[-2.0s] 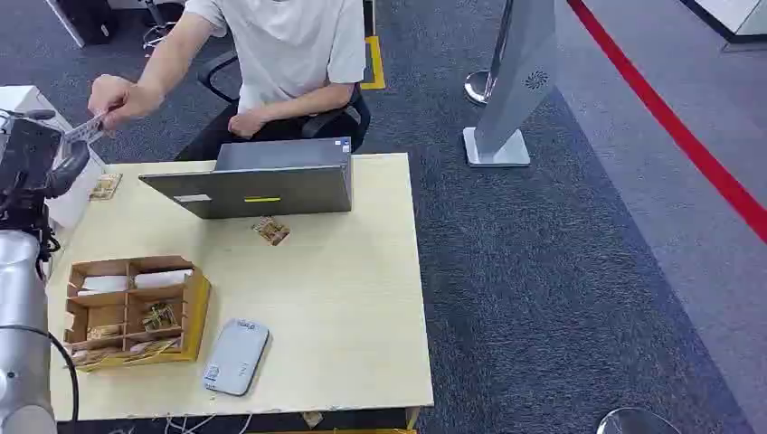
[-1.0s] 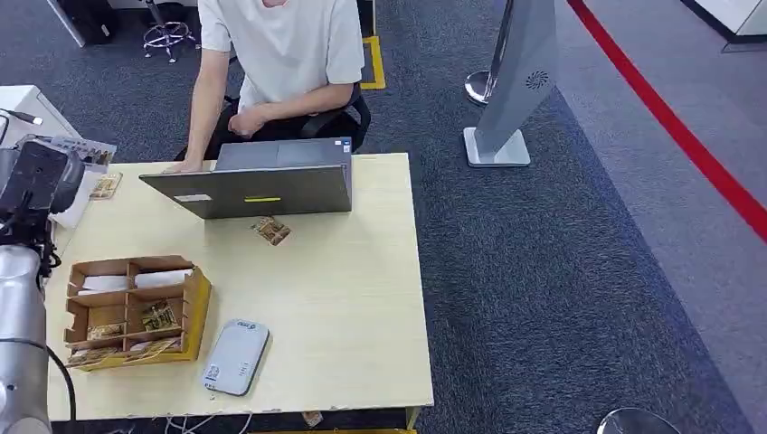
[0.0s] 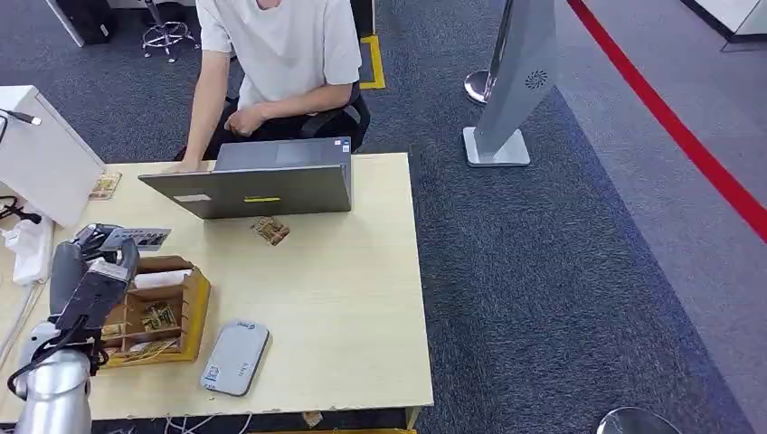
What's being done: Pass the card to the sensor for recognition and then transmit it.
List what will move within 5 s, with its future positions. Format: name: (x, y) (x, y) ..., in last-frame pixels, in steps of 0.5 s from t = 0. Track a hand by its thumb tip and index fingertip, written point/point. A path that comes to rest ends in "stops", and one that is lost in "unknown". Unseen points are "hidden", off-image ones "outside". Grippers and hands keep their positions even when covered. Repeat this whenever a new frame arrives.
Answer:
white ID card: (141, 239) (177, 283) (180, 299) (184, 302) (195, 310) (217, 328) (238, 347) (255, 351) (228, 358) (207, 365) (202, 374)
robot hand: (129, 243)/(120, 230) (171, 291)/(163, 276) (179, 306)/(171, 291) (184, 307)/(177, 294) (196, 315)/(191, 303) (218, 332)/(215, 319) (242, 352)/(241, 338) (261, 354)/(262, 341) (236, 361)/(236, 348) (215, 369)/(215, 356) (209, 377)/(210, 364)

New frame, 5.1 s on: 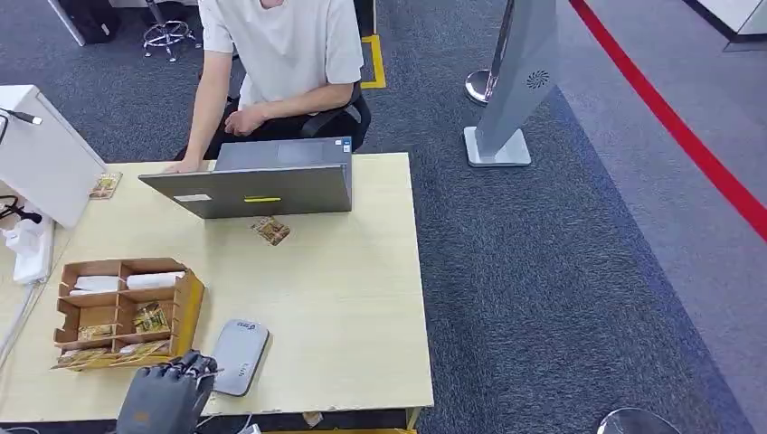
white ID card: (201, 375) (207, 382) (194, 370) (153, 307) (100, 201) (65, 124) (101, 164) (137, 203) (156, 202) (161, 199) (164, 198)
robot hand: (209, 379)/(210, 366) (211, 386)/(211, 373) (198, 374)/(197, 361) (157, 312)/(154, 298) (102, 207)/(97, 190) (64, 129)/(57, 105) (97, 158)/(85, 109) (130, 186)/(113, 113) (160, 265)/(150, 193) (177, 330)/(171, 262) (186, 377)/(180, 311)
human hand on the left: (182, 175)/(168, 180) (182, 175)/(168, 180) (182, 175)/(168, 180) (162, 168)/(146, 167) (110, 149)/(92, 134) (77, 140)/(56, 116) (115, 169)/(99, 155) (153, 198)/(141, 195) (164, 195)/(151, 194) (167, 194)/(153, 194) (168, 195)/(155, 198)

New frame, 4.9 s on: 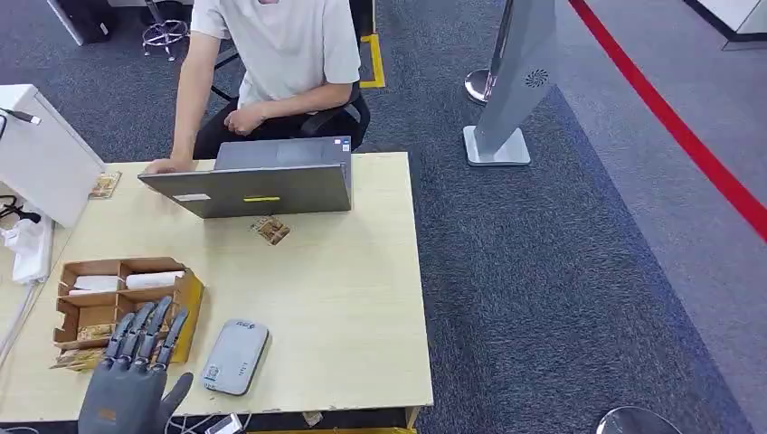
robot hand: (188, 376)/(185, 311) (177, 377)/(163, 310) (162, 366)/(144, 298) (157, 358)/(135, 290) (156, 353)/(132, 285) (159, 350)/(132, 281) (158, 351)/(129, 282) (157, 354)/(126, 285) (155, 357)/(123, 287) (139, 355)/(99, 288) (119, 353)/(70, 288)
human hand on the left: (168, 195)/(156, 197) (167, 197)/(154, 206) (165, 205)/(153, 217) (166, 204)/(156, 214) (163, 201)/(155, 211) (158, 197)/(151, 208) (157, 195)/(149, 205) (157, 192)/(148, 201) stops

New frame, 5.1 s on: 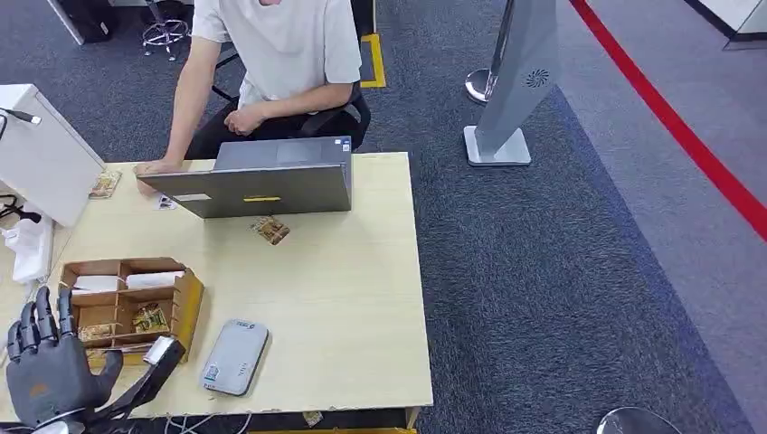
robot hand: (115, 352)/(65, 288) (136, 345)/(95, 280) (155, 340)/(121, 275) (164, 340)/(132, 276) (173, 341)/(143, 277) (175, 344)/(143, 279) (177, 349)/(145, 283) (184, 360)/(155, 295) (188, 378)/(160, 310) (175, 386)/(140, 318) (158, 386)/(117, 321)

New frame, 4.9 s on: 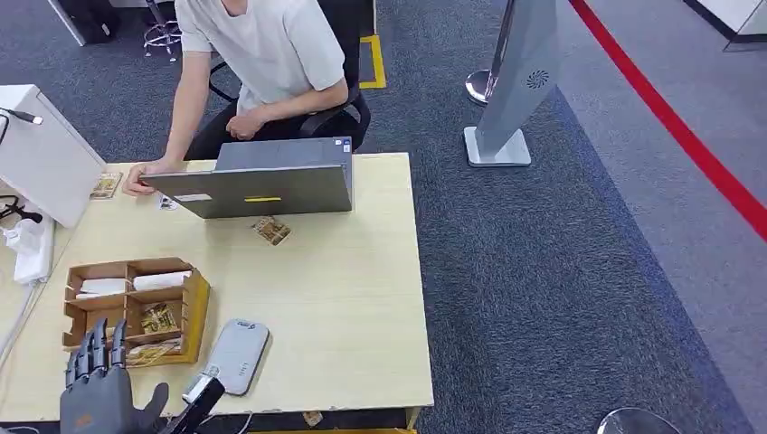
gold patterned card: (149, 354) (149, 354) (149, 354) (149, 354) (149, 354) (151, 354) (154, 350) (158, 344) (162, 339) (155, 298) (149, 257)
robot hand: (163, 385)/(122, 320) (140, 388)/(93, 326) (127, 385)/(73, 325) (128, 373)/(79, 312) (138, 370)/(93, 310) (148, 369)/(106, 308) (153, 362)/(121, 315) (157, 354)/(136, 323) (161, 345)/(151, 331) (155, 305)/(144, 291) (149, 264)/(138, 251)

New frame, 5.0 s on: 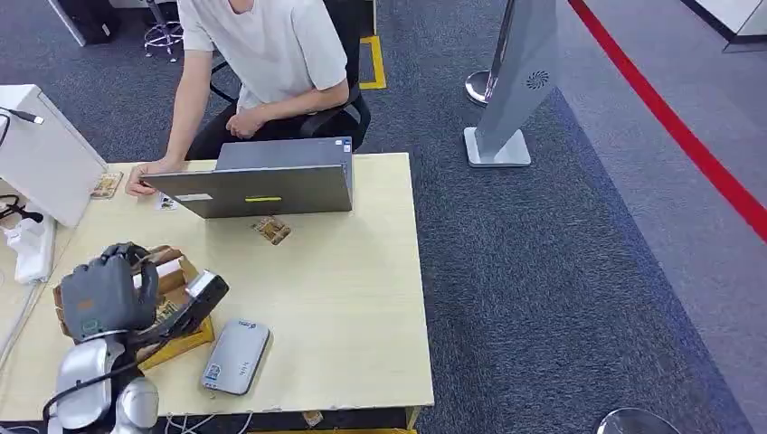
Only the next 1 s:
gold patterned card: (149, 257) (64, 104) (22, 33)
robot hand: (149, 264)/(138, 251) (66, 112)/(48, 95) (21, 42)/(5, 23)
human hand on the left: (156, 188)/(150, 193) (96, 103)/(60, 59) (66, 76)/(15, 18)

